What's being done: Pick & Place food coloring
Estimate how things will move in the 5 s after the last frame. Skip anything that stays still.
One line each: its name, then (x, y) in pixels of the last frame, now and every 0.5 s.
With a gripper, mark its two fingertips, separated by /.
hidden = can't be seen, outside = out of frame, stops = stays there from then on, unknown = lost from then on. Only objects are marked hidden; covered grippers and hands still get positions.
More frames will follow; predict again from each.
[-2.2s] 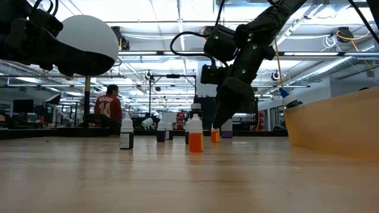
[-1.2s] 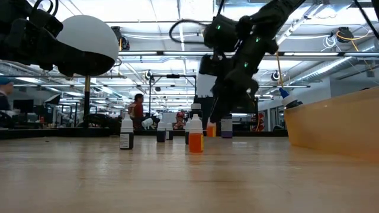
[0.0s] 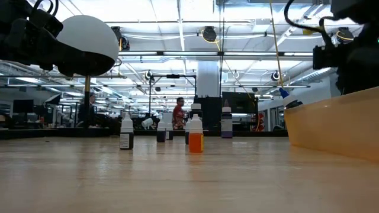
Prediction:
robot's right gripper: (339, 117)/(338, 117) (330, 126)/(329, 127) (332, 119)/(330, 122) (275, 39)/(273, 46) (233, 59)/(237, 59) (223, 106)/(229, 105) (219, 110)/(224, 110) (223, 108)/(228, 108) (223, 109)/(229, 110) (224, 109)/(228, 110) (227, 114)/(229, 114)

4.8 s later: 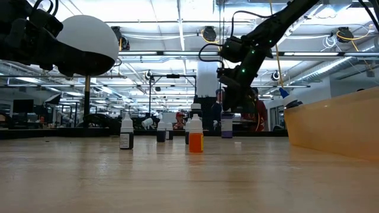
purple food coloring bottle: (227, 121) (232, 100) (272, 74) (321, 87) (332, 101) (344, 115) hidden hidden hidden hidden hidden
large blue-tipped bottle: (298, 116) (298, 116) (298, 116) (298, 116) (298, 116) (298, 116) (300, 115) (308, 112) stops
robot's right gripper: (225, 111)/(228, 111) (221, 95)/(222, 95) (273, 49)/(274, 50) (320, 60)/(320, 63) (342, 95)/(342, 96) (344, 104)/(344, 106) (337, 90)/(337, 96) (318, 39)/(310, 51) (313, 24)/(306, 31) (303, 55)/(298, 57) (292, 60)/(290, 60)

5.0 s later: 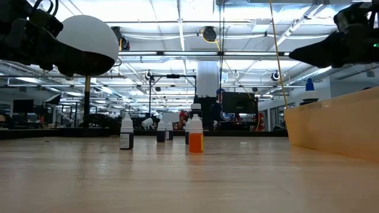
robot's left gripper: (98, 65)/(87, 55) (99, 58)/(88, 48) (100, 47)/(89, 33) (100, 58)/(92, 42) (93, 82)/(101, 72) (127, 69)/(134, 58) (187, 87)/(193, 84) (194, 107)/(202, 106) (197, 108)/(205, 106) (197, 109)/(203, 108) (199, 108)/(202, 108)
robot's right gripper: (292, 60)/(290, 60) (289, 67)/(292, 67) (289, 67)/(292, 67) (289, 67)/(292, 67) (289, 67)/(292, 67) (289, 67)/(292, 67) (289, 67)/(292, 67) (289, 66)/(292, 67) stops

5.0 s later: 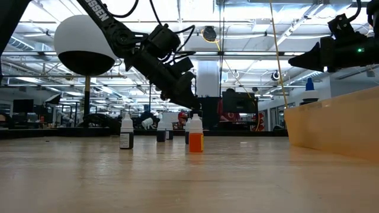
large black food coloring bottle: (196, 119) (219, 64) (251, 51) (288, 66) (325, 81) (321, 100) hidden (313, 108) stops
robot's left gripper: (199, 108)/(202, 108) (213, 68)/(215, 66) outside (331, 23)/(336, 14) (334, 55)/(338, 48) (313, 83)/(318, 79) (305, 92)/(312, 89) (295, 75)/(309, 66) (191, 99)/(196, 104) (166, 134)/(174, 137) (165, 135)/(172, 138)

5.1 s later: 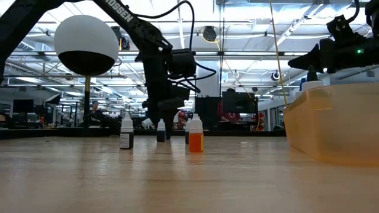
small dark dropper bottle: (168, 131) (167, 131) (167, 131) (168, 130) (201, 87) hidden hidden (333, 83) hidden hidden hidden
translucent orange plastic bin: (335, 124) (335, 124) (335, 124) (335, 124) (335, 124) (335, 124) (335, 124) (335, 124) (334, 124) (334, 121) (334, 114)
robot's left gripper: (165, 135)/(171, 138) (168, 135)/(172, 137) (169, 135)/(171, 136) (169, 135)/(171, 136) (211, 98)/(213, 97) (265, 16)/(266, 11) (285, 27)/(287, 22) (321, 71)/(324, 67) (327, 109)/(330, 106) (302, 123)/(305, 122) (306, 124)/(317, 120)

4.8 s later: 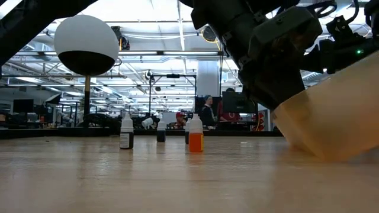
small dark dropper bottle: hidden (322, 143) (314, 146) (311, 148) stops
translucent orange plastic bin: (333, 114) (335, 115) (329, 121) (327, 124) stops
robot's left gripper: (302, 126)/(311, 122) (306, 122)/(315, 118) (304, 74)/(310, 67) (195, 103)/(195, 103) (156, 104)/(148, 111) (134, 105)/(129, 102) (134, 122)/(132, 121) (134, 130)/(132, 128) (134, 134)/(131, 133) (136, 133)/(128, 134) (137, 132)/(128, 134)

